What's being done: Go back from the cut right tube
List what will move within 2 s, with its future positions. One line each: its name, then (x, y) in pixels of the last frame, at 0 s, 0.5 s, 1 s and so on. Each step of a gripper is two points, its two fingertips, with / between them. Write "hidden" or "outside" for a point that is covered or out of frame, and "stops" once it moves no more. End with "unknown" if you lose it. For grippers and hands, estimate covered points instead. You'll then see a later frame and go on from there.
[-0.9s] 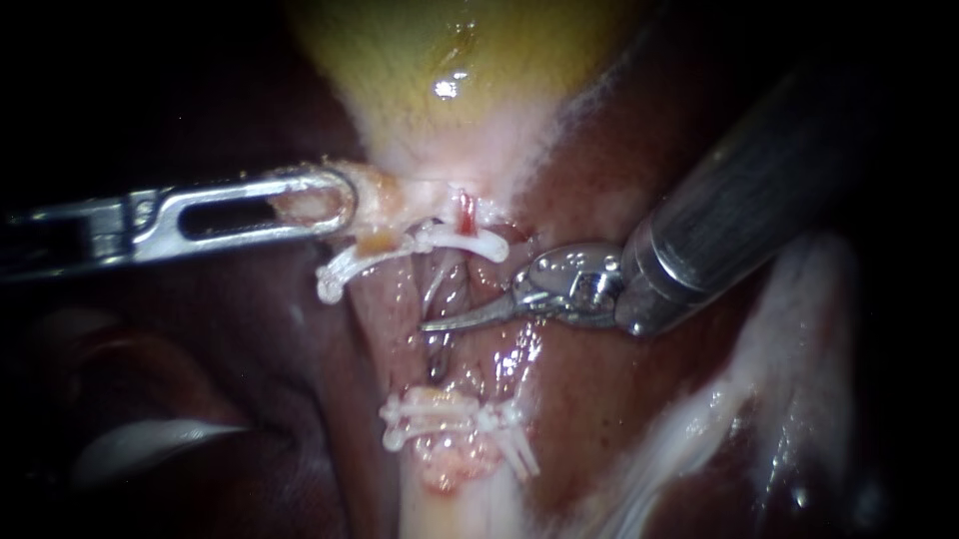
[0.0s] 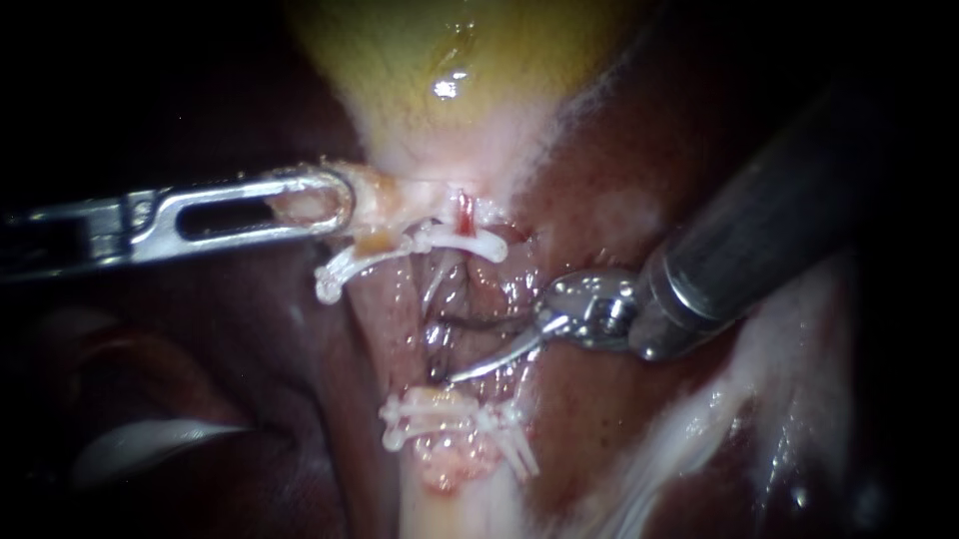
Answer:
left gripper: (354, 196)/(348, 205) (349, 198)/(345, 207) (367, 204)/(361, 213) (416, 205)/(410, 215) (445, 207)/(439, 217)
right gripper: (439, 319)/(447, 379) (541, 275)/(548, 350) (586, 279)/(595, 358) (598, 277)/(606, 356) (605, 275)/(613, 355)

